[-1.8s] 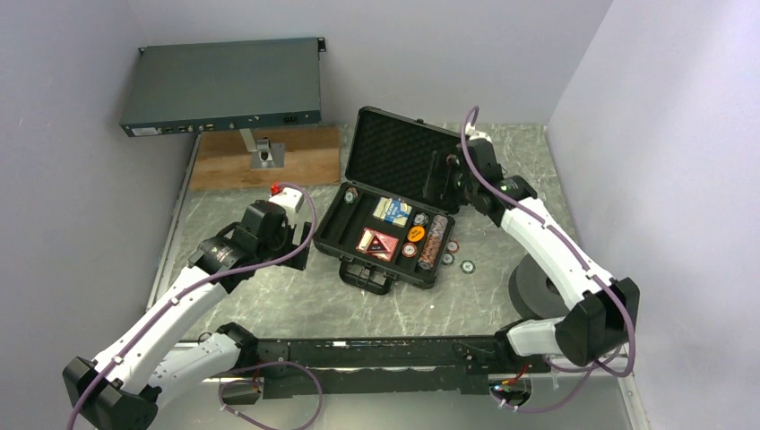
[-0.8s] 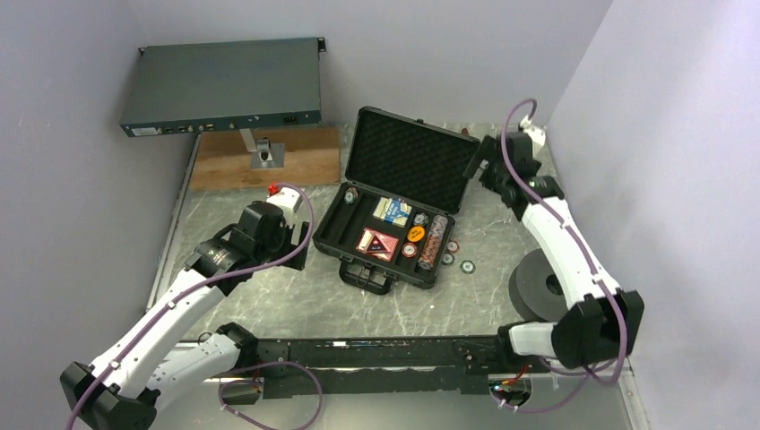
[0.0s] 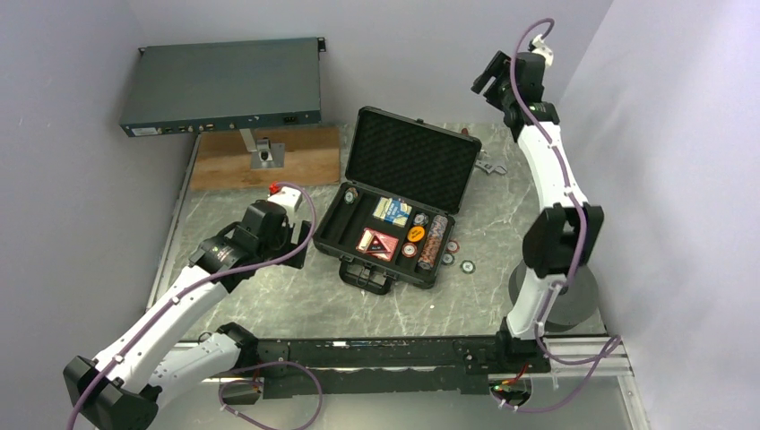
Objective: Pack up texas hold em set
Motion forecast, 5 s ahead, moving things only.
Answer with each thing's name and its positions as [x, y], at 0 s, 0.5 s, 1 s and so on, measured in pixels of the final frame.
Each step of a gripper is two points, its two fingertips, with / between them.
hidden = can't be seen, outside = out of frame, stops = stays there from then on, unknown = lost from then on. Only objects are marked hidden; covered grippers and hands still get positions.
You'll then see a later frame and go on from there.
black poker set case: [395, 200] [395, 200] [395, 200] [394, 202] [393, 206] [388, 220] [384, 232] stops
robot's left gripper: [268, 241]/[302, 251] [267, 240]/[301, 250] [266, 239]/[301, 249] [266, 239]/[300, 249] [266, 239]/[300, 248] [265, 239]/[299, 248] [265, 239]/[299, 248] [265, 239]/[299, 248] [264, 239]/[298, 248] [267, 240]/[300, 250] [288, 244]/[317, 253]
robot's right gripper: [477, 82]/[500, 97] [463, 116]/[472, 122] [448, 133]/[455, 137] [441, 128]/[448, 132] [435, 136]/[441, 139] [408, 178]/[416, 179] [405, 195]/[413, 196] [386, 206]/[395, 206] [395, 242]/[404, 242] stops

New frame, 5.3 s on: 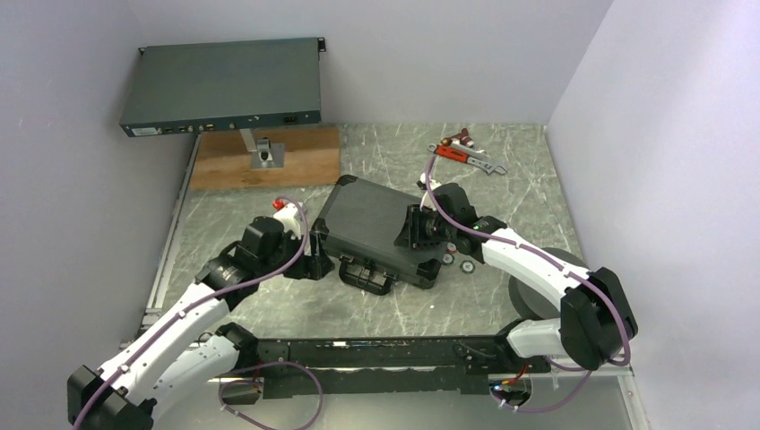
robot's left gripper: [310, 262]/[334, 265] [324, 279]/[338, 275] [335, 283]/[344, 277] [349, 285]/[354, 281] [348, 284]/[354, 280] [352, 287]/[358, 283] [356, 285]/[360, 282] [358, 283]/[362, 281] [359, 279]/[359, 279] stops

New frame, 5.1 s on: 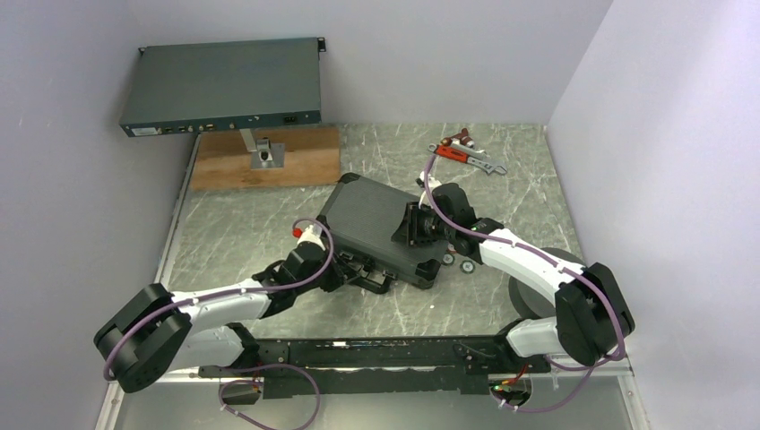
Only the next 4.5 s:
robot's left gripper: [359, 272]/[359, 272] [373, 234]/[378, 231] [376, 227]/[384, 223] [352, 234]/[370, 230] [316, 242]/[340, 240] [265, 228]/[302, 223] [228, 220]/[270, 217] [221, 222]/[263, 221] [211, 224]/[253, 222] [211, 226]/[253, 224]
robot's right gripper: [393, 241]/[400, 240] [393, 240]/[400, 240] [392, 240]/[399, 239] [390, 239]/[401, 238] [387, 243]/[407, 240] [388, 260]/[404, 254] [370, 271]/[394, 257] [394, 232]/[425, 219] [422, 231]/[455, 226] [419, 231]/[452, 227]

